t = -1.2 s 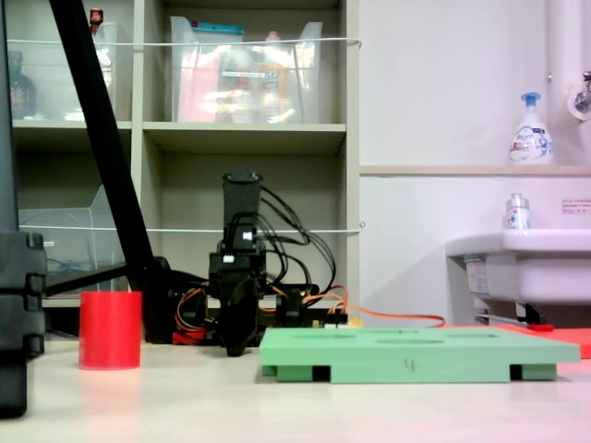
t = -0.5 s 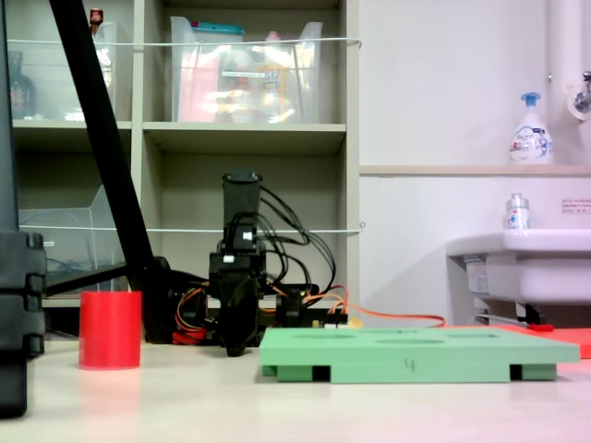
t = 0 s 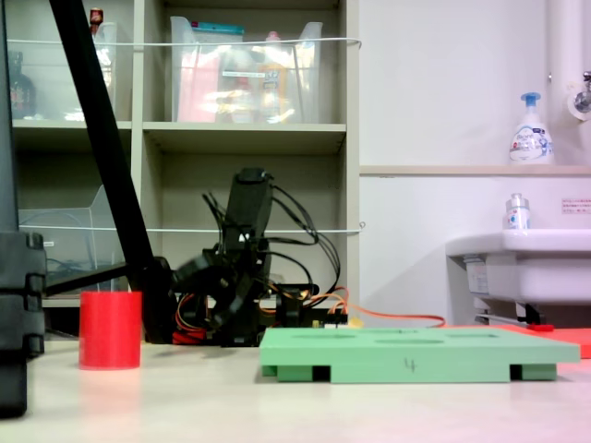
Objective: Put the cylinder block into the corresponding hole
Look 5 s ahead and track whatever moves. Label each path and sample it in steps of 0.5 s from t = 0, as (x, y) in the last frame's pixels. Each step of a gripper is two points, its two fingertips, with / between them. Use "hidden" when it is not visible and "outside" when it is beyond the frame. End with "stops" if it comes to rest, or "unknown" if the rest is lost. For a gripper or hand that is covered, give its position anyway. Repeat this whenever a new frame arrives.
red cylinder block: (110, 330) (110, 330) (110, 330) (110, 330) (109, 330) (115, 315) (180, 249) (324, 211) (406, 287) (412, 313) (412, 333)
black robot gripper: (209, 330)/(172, 288) (182, 306)/(149, 285) (155, 282)/(127, 282) (127, 291)/(84, 292) (115, 309)/(89, 308) (125, 297)/(84, 302) (204, 239)/(143, 244) (364, 205)/(289, 204) (447, 276)/(374, 272) (453, 302)/(375, 299) (451, 320)/(358, 318)

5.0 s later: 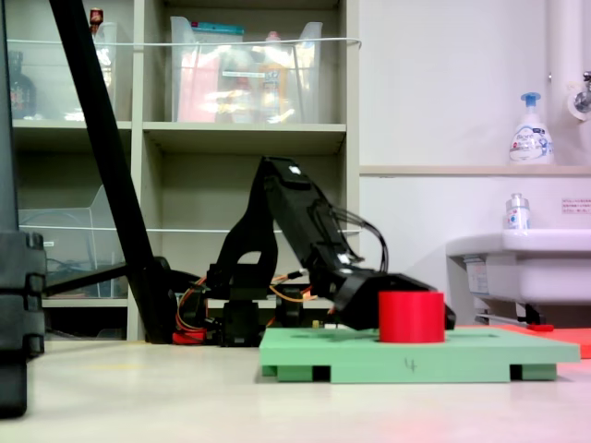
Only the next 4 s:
black robot gripper: (451, 320)/(358, 318) (417, 186)/(399, 187) (261, 281)/(256, 277) (251, 306)/(246, 301) (241, 331)/(237, 325) (231, 355)/(227, 350) (241, 355)/(241, 351) (250, 355)/(250, 351) (239, 355)/(236, 351)

